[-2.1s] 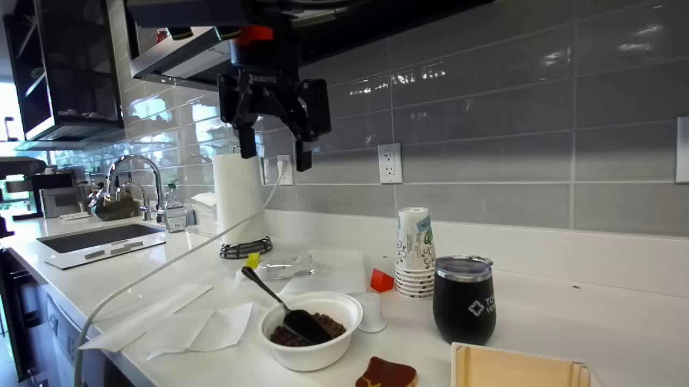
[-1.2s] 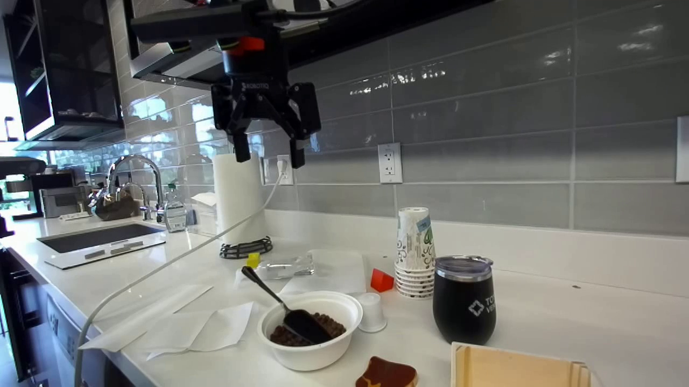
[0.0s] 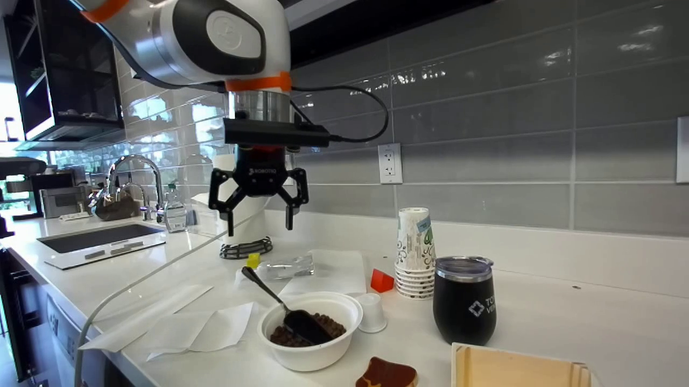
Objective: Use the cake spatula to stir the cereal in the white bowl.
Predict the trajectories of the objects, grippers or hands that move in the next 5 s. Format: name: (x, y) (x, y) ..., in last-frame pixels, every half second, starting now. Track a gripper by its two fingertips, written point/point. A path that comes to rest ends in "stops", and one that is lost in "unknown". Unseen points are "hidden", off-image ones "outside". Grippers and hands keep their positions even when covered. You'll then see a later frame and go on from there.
metal cake spatula: (291, 311) (291, 311) (291, 311) (291, 311) (291, 309) (293, 300) (294, 291) (285, 288) (276, 283) (279, 283) (283, 284)
gripper: (288, 229)/(234, 234) (278, 260)/(231, 271) (272, 276)/(227, 289) (267, 288)/(235, 299) (260, 294)/(253, 297) (264, 290)/(263, 291) (263, 277)/(262, 278) (249, 262)/(247, 262) (242, 254)/(241, 254) (250, 248)/(249, 248) (271, 251)/(270, 251)

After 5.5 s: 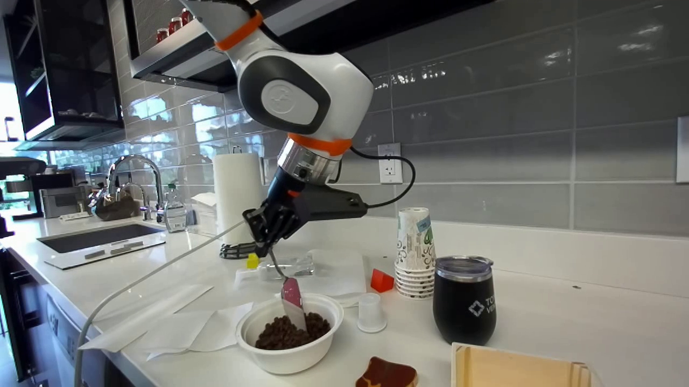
metal cake spatula: (287, 285) (272, 282) (289, 279) (303, 282) (284, 288) (272, 287) (291, 282) (299, 281) (299, 280) (303, 274) (307, 268)
white bowl of cereal: (290, 333) (288, 333) (287, 332) (294, 331) (296, 331) (290, 329) (295, 326) (297, 325) (295, 323) (296, 318) (296, 313)
gripper: (260, 255)/(259, 255) (245, 249)/(243, 249) (263, 247)/(262, 247) (280, 257)/(279, 257) (261, 258)/(260, 258) (248, 251)/(247, 251) (266, 249)/(265, 249) (282, 255)/(281, 255) (258, 251)/(257, 251) (251, 238)/(250, 238) (279, 241)/(278, 241)

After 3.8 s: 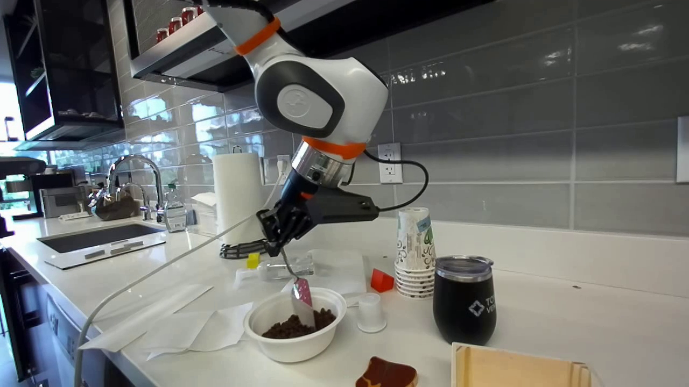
metal cake spatula: (297, 283) (301, 276) (305, 270) (301, 271) (291, 277) (286, 276) (294, 272) (297, 273) (294, 277) (295, 284) (297, 290)
gripper: (272, 255)/(271, 255) (249, 242)/(248, 242) (267, 239)/(266, 240) (287, 244)/(286, 244) (284, 251)/(283, 251) (266, 247)/(265, 247) (268, 244)/(267, 244) (276, 251)/(275, 252) (270, 252)/(269, 252) (275, 263)/(274, 264) (283, 275)/(273, 276)

